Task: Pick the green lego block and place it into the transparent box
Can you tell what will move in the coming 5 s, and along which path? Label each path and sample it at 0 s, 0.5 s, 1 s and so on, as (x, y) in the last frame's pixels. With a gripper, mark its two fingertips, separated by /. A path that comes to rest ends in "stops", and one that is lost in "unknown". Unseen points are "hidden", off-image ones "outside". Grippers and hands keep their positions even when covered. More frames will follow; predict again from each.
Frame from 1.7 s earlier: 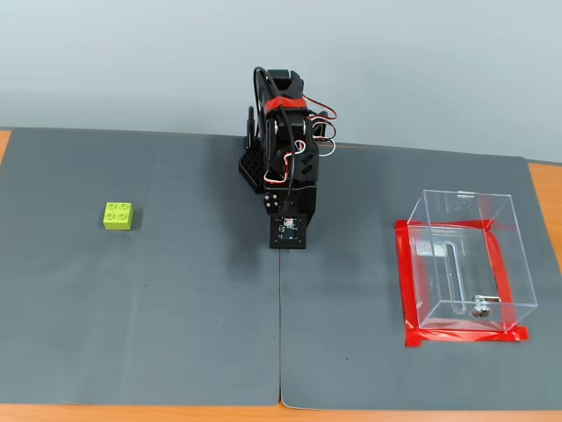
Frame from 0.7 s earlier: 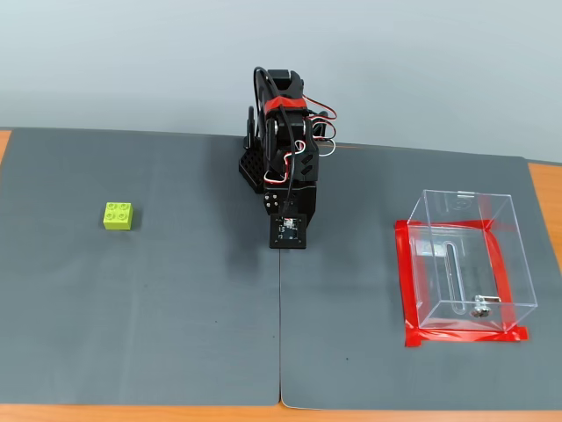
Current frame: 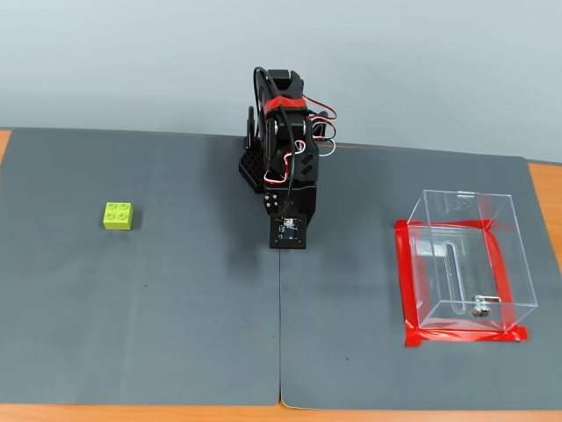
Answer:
gripper: (290, 248)/(289, 248) (290, 248)/(289, 248) (299, 247)/(298, 247) (305, 237)/(305, 237) (230, 229)/(230, 229) (140, 186)/(140, 185) (120, 194)/(120, 193) (114, 210)/(107, 183) (109, 227)/(103, 200) (119, 233)/(114, 207) (123, 235)/(120, 222)

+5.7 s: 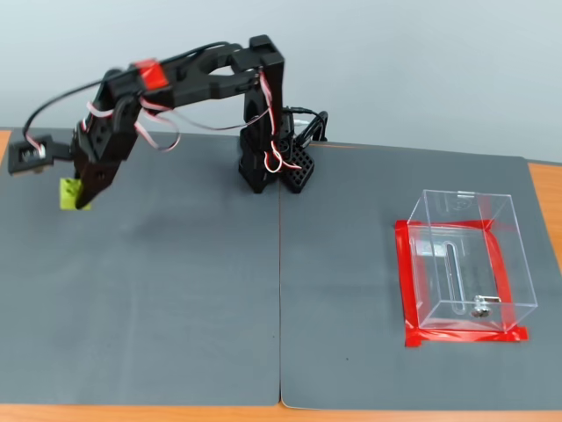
green lego block: (76, 193) (98, 202) (245, 260) (409, 246) (481, 205) (493, 219) (496, 232) (495, 257) (471, 297) (461, 302) (461, 302)
gripper: (79, 209)/(76, 197) (114, 223)/(104, 211) (260, 279)/(240, 275) (432, 252)/(415, 259) (490, 197)/(481, 208) (498, 213)/(490, 225) (500, 230)/(492, 242) (499, 231)/(490, 245) (502, 226)/(489, 246) (466, 213)/(443, 230) (367, 215)/(363, 216)

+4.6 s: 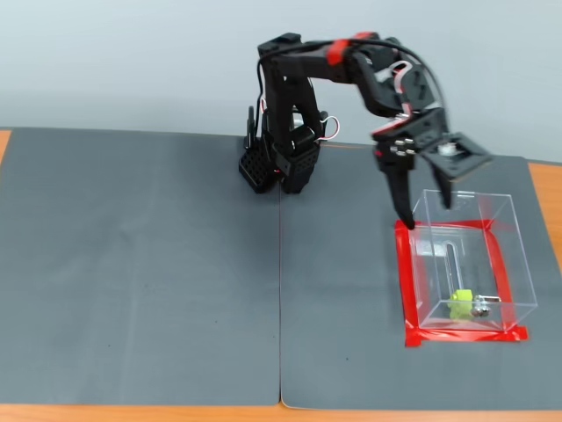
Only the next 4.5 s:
gripper: (451, 212)/(429, 226) (345, 219)/(342, 220) (297, 228)/(295, 228) (288, 258)/(287, 258) (279, 269)/(277, 269) (279, 260)/(278, 260) (279, 248)/(278, 248) stops

